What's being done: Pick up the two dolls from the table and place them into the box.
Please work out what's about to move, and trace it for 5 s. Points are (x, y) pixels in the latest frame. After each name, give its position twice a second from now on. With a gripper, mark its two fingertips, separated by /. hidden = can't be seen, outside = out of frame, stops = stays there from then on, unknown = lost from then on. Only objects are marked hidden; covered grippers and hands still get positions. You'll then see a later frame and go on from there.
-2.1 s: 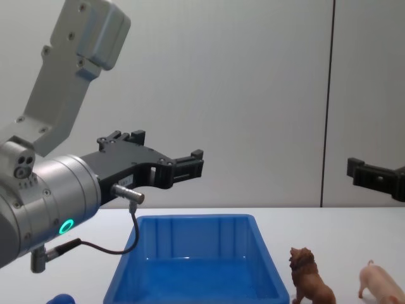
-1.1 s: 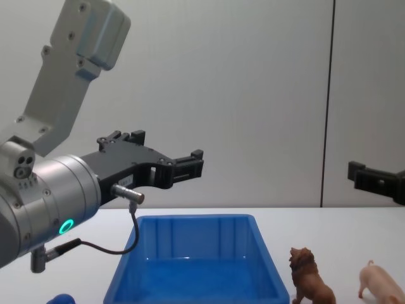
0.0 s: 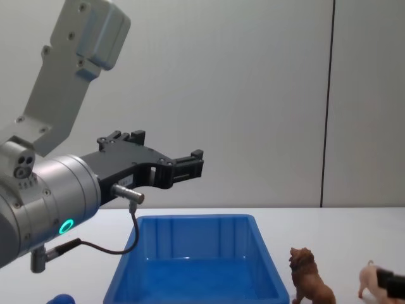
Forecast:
pink toy pig: (383, 286) (383, 286) (383, 286) (377, 269) (361, 232) (311, 176) (241, 186) (184, 258) (161, 286) stops
right gripper: (380, 277)/(404, 274) (370, 302)/(404, 295) (361, 303)/(404, 292) (362, 281)/(396, 273) (351, 240)/(381, 234) (301, 182)/(331, 176) (240, 177)/(271, 170) (223, 190)/(264, 179) (241, 206)/(286, 192) (264, 225)/(306, 212) (274, 244)/(310, 233)

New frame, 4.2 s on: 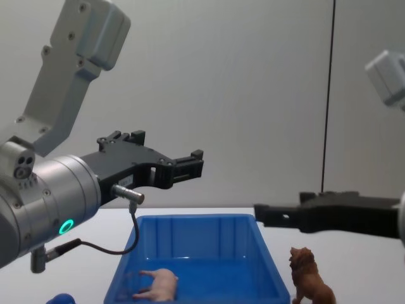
brown toy lion: (311, 280) (311, 280) (311, 280) (311, 280) (309, 270) (290, 213) (255, 213) (212, 251) (195, 267) stops
left gripper: (140, 136)/(198, 156) (140, 136)/(198, 156) (140, 136)/(198, 156) (140, 136)/(198, 156) (140, 136)/(198, 156) (140, 136)/(198, 156) (140, 136)/(198, 156) (140, 136)/(198, 156) (140, 136)/(198, 156) (138, 136)/(196, 157) (107, 146)/(165, 169)
right gripper: (258, 213)/(303, 199) (268, 232)/(308, 220) (278, 252)/(312, 242) (289, 272)/(316, 263) (289, 258)/(315, 251) (271, 199)/(296, 193) (242, 170)/(270, 165) (218, 172)/(252, 168) (231, 175)/(269, 172) (263, 186)/(305, 180) (281, 193)/(325, 184)

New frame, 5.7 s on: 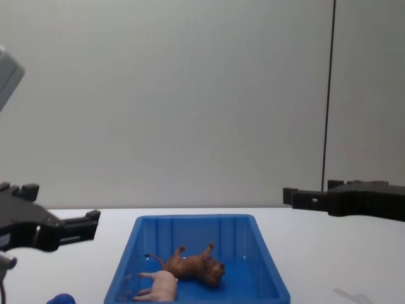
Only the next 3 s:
rounded blue toy: (61, 303) (61, 303) (61, 303) (62, 303) (63, 300) (83, 259) (115, 195)
left gripper: (33, 189)/(94, 217) (31, 225)/(92, 250) (29, 261)/(90, 283) (31, 283)/(88, 302) (43, 288)/(84, 302) (68, 251)/(102, 263) (102, 185)/(135, 199)

